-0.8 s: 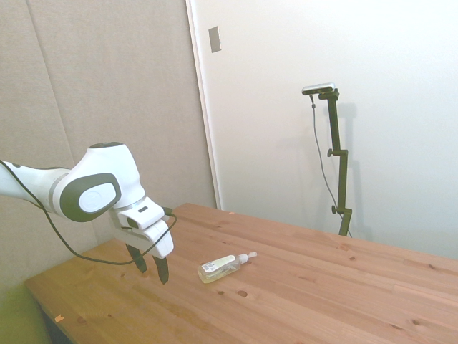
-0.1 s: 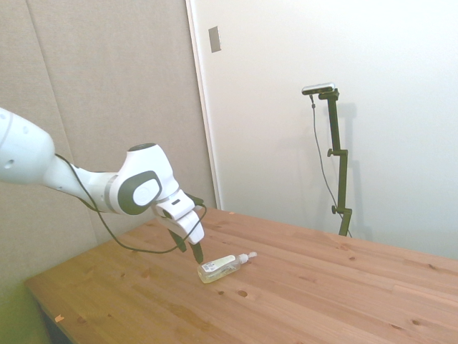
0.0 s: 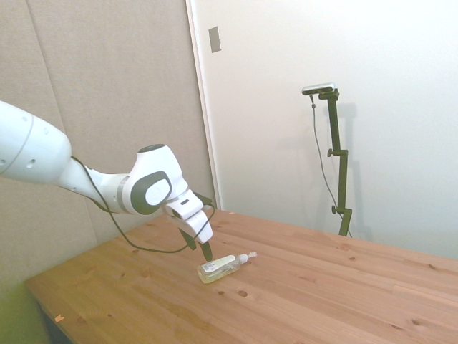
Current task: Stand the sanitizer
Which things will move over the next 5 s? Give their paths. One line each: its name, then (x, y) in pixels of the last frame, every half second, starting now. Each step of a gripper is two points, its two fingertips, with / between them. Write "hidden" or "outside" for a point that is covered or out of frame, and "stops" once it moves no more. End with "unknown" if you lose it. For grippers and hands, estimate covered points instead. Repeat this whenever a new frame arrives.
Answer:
clear sanitizer pump bottle: (224, 267) (224, 267) (224, 267) (224, 267) (224, 267) (223, 267) (226, 259) (234, 239) (237, 236) stops
gripper: (209, 258)/(195, 247) (238, 256)/(226, 245) (251, 260)/(239, 249) (255, 262)/(242, 251) (255, 262)/(245, 253) (251, 260)/(247, 256) (252, 246)/(251, 245) (246, 214)/(245, 213) (241, 210)/(240, 209) (240, 211)/(240, 210) (240, 216)/(237, 212)

